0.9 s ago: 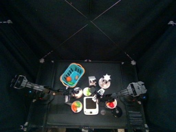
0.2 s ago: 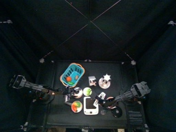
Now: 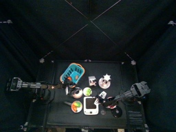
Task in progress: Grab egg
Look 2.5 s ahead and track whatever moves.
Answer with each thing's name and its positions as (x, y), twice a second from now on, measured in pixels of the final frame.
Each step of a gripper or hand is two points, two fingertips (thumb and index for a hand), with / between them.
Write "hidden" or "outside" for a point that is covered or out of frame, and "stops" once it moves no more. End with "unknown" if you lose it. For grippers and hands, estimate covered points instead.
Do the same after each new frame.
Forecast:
human hand: outside outside (57, 131)/(59, 126) (58, 131)/(63, 125) stops
robot's left gripper: (77, 84)/(78, 90) (77, 76)/(77, 82) (76, 73)/(75, 79) (78, 73)/(77, 79) (79, 74)/(78, 80) (79, 75)/(78, 80)
robot's right gripper: (94, 98)/(98, 94) (96, 97)/(99, 92) (97, 96)/(100, 92) stops

